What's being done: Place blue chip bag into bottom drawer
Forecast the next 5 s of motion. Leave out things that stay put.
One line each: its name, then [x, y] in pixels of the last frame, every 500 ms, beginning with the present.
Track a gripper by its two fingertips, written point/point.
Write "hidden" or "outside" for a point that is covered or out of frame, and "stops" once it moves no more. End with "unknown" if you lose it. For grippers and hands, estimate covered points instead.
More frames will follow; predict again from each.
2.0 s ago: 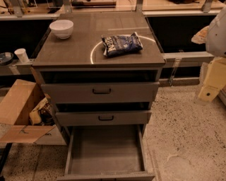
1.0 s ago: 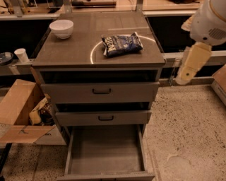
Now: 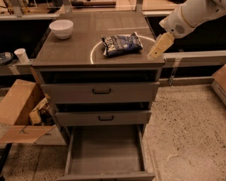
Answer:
blue chip bag: [122, 45] [122, 45] [122, 45] [122, 45] [121, 45] [120, 44] [118, 44] [119, 42] [120, 41] [120, 48] [116, 52]
robot gripper: [150, 58]/[160, 24] [145, 56]/[157, 24] [139, 53]/[154, 25] [135, 53]/[151, 28] [131, 55]/[148, 33] [132, 52]/[142, 39] [133, 49]/[136, 45] [135, 41]/[136, 37] [136, 33]/[136, 29] [135, 37]/[135, 34] [132, 41]/[132, 38]

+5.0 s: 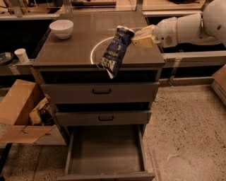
blue chip bag: [116, 52] [119, 71] [112, 91] [113, 95] [114, 105] [119, 119] [125, 132] [129, 139] [130, 142] [131, 145] [131, 147]
robot gripper: [132, 41]/[132, 38] [125, 53]/[125, 49] [119, 72]/[119, 68] [120, 78]/[120, 74] [122, 90]/[122, 87] [126, 106]/[127, 103] [133, 122]/[133, 119] [135, 131]/[136, 128] [136, 134]/[136, 132] [137, 137]/[137, 135] [137, 140]/[137, 138]

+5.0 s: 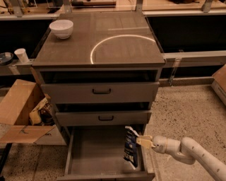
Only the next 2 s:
blue chip bag: [131, 147] [133, 150] [132, 152] [133, 152] [133, 148]
robot gripper: [137, 140]/[137, 138] [137, 143]/[138, 141] [137, 145]/[137, 144] [137, 147]/[138, 145] [137, 148]/[141, 146]

